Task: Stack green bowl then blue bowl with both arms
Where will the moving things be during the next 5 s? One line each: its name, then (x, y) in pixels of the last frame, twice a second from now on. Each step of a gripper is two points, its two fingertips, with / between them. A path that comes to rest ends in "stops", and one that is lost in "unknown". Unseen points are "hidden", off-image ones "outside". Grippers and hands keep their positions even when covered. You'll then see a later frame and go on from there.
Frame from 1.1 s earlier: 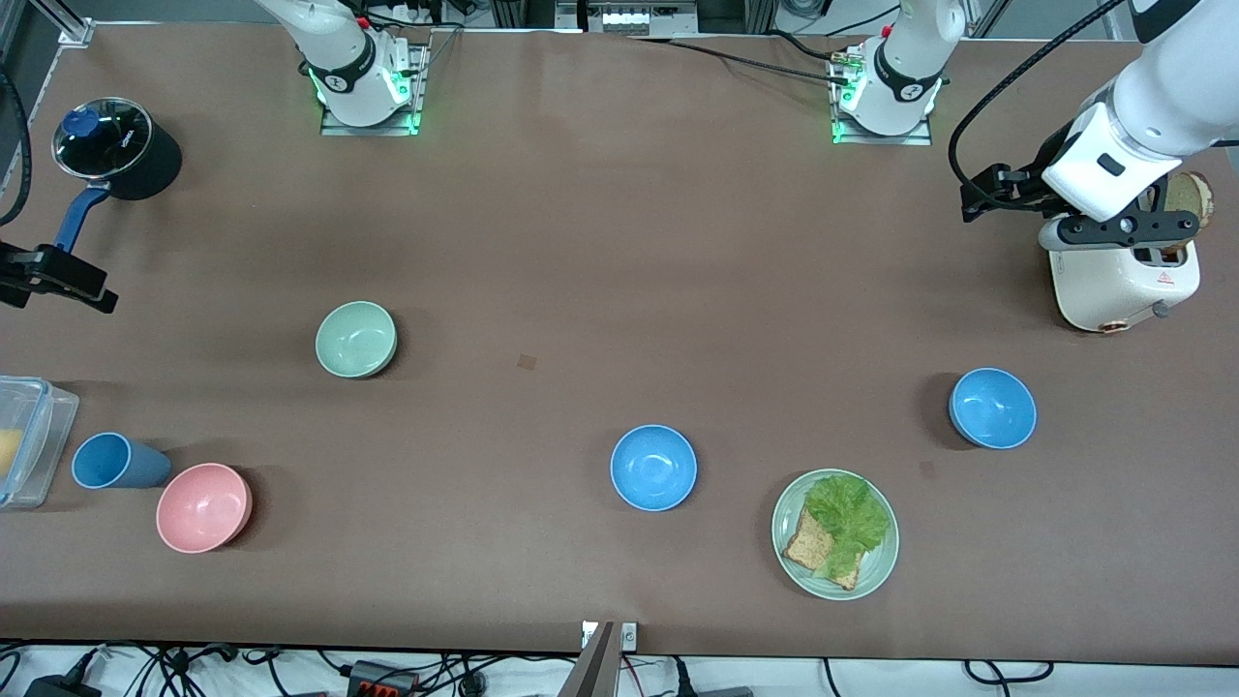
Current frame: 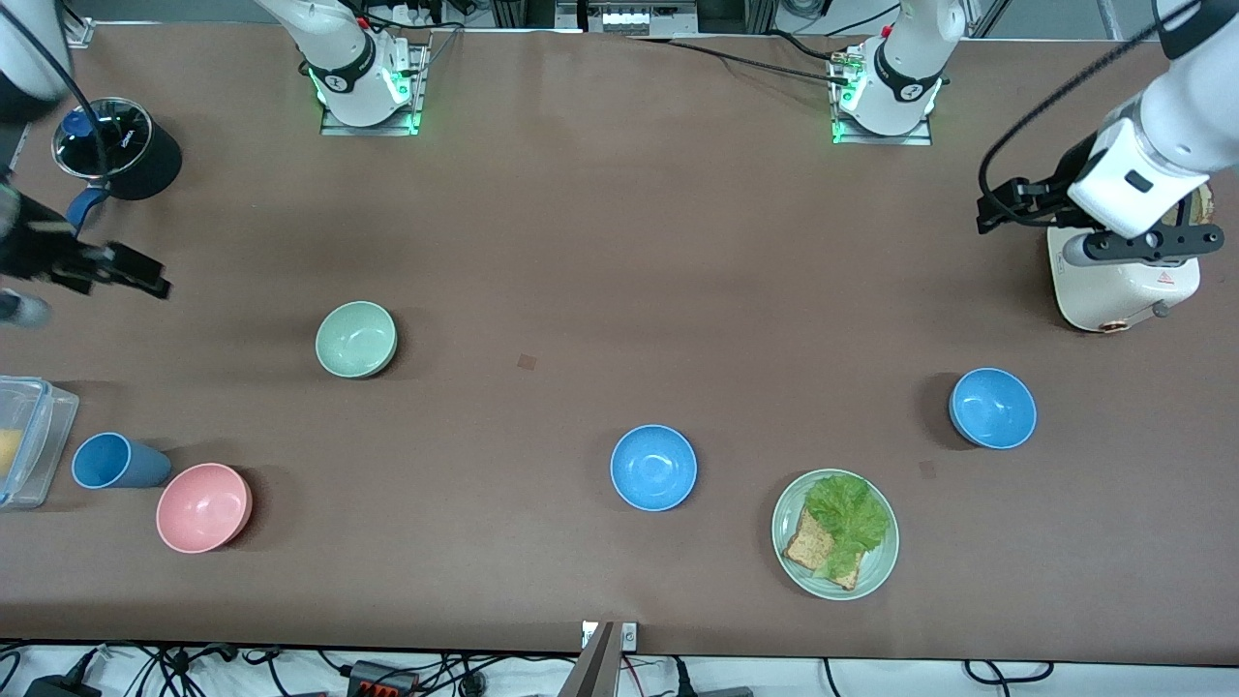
green bowl: (356, 339) (356, 339) (356, 339) (377, 340) (428, 344) (519, 328) (610, 299) (626, 307) stops
blue bowl: (993, 409) (993, 409) (993, 409) (993, 409) (993, 409) (986, 401) (944, 372) (882, 344) (809, 330) (696, 305) (639, 286)
robot's left gripper: (981, 227)/(1053, 222) (1033, 276)/(1094, 262) (1022, 351)/(1080, 348) (1016, 390)/(1068, 395) (989, 386)/(1038, 392) (998, 392)/(1018, 396) (987, 388)/(990, 389) (919, 353)/(922, 354) (843, 331)/(846, 331) (733, 301)/(736, 301) (662, 273)/(665, 272)
robot's right gripper: (94, 288)/(164, 293) (236, 352)/(294, 354) (283, 346)/(334, 348) (304, 332)/(336, 333) (345, 344)/(347, 344) (493, 329)/(495, 328) (570, 296)/(573, 296) (586, 304)/(590, 304) (571, 320)/(609, 322) (421, 334)/(485, 346) (266, 351)/(330, 368)

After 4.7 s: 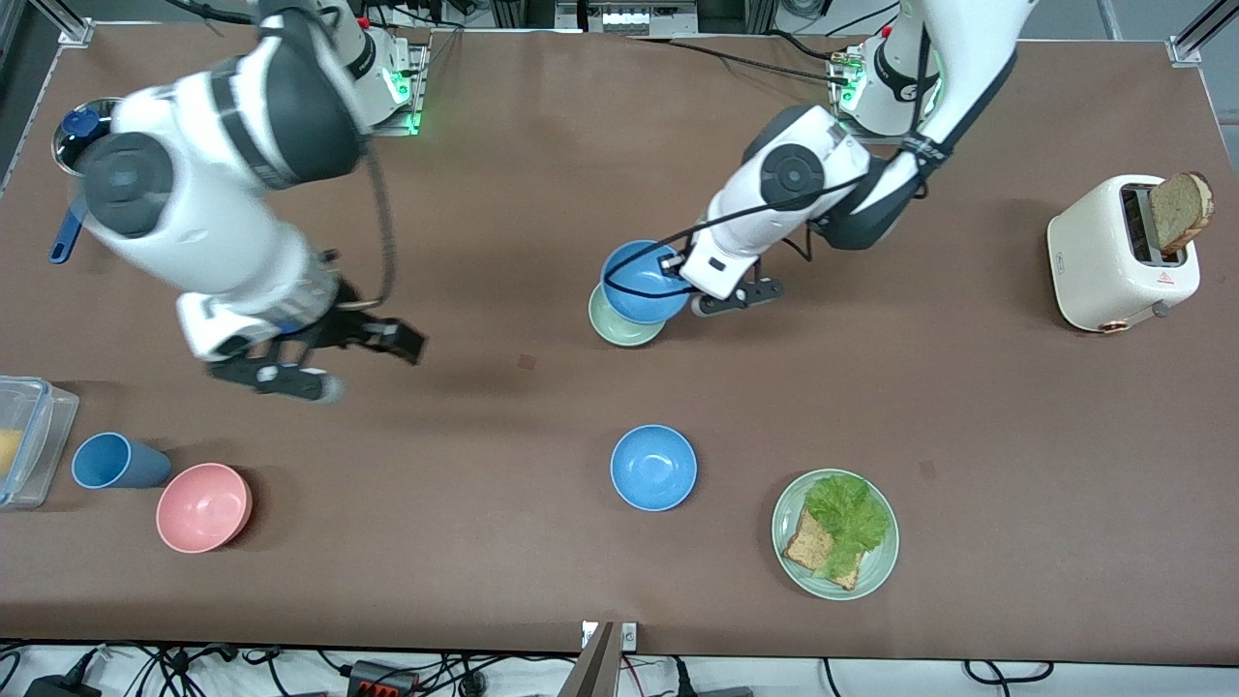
blue bowl: (647, 283) (631, 288) (627, 296) stops
robot's left gripper: (679, 274)/(682, 274) (665, 281)/(668, 280) (659, 286)/(662, 285) (660, 298)/(674, 294) (679, 316)/(708, 303) (728, 341)/(778, 323) (846, 350)/(905, 346) (958, 318)/(1020, 317) (1020, 265)/(1086, 259) (1017, 258)/(1085, 253) (1006, 252)/(1077, 251)
robot's right gripper: (346, 343)/(410, 357) (183, 351)/(247, 367) (43, 322)/(118, 326) (54, 304)/(132, 305) (79, 287)/(153, 289) (82, 274)/(157, 274) stops

